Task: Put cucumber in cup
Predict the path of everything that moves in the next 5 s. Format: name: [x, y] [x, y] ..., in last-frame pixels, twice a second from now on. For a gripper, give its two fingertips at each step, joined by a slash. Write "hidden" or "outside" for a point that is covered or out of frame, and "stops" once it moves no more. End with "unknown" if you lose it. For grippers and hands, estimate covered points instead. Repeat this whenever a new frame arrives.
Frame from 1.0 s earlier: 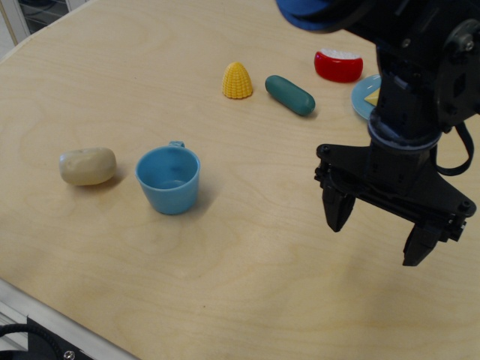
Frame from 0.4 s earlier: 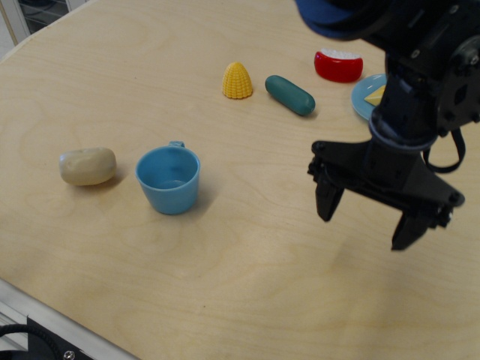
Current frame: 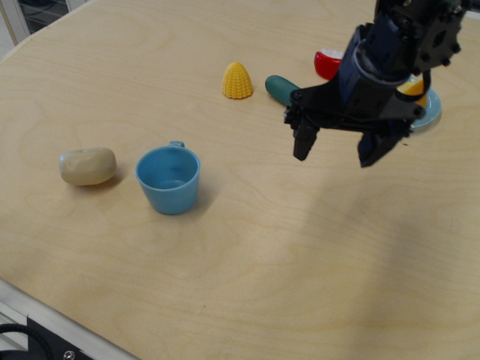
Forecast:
green toy cucumber: [289, 95] [289, 95] [289, 95] [290, 95] [292, 94] [306, 98] [328, 109] [286, 164] [211, 188] [187, 166] [168, 168]
black robot gripper: [300, 160]/[365, 166] [269, 117]/[320, 104] [288, 102]/[332, 83] [283, 116]/[321, 94] [298, 120]/[328, 100] [310, 124]/[335, 110] [327, 137]/[357, 123] [285, 201]/[321, 184] [211, 227]/[249, 206] [192, 203]/[223, 181] [188, 191]/[225, 158]

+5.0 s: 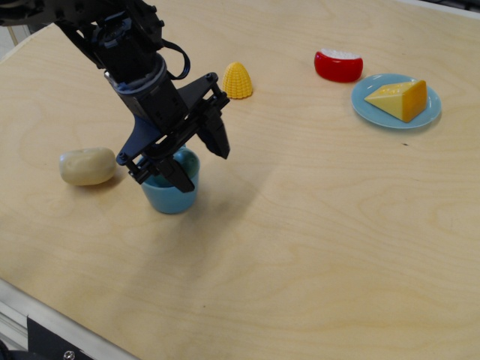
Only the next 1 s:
black robot gripper: [188, 191]/[225, 158] [179, 171]/[229, 138] [170, 150]/[233, 119]

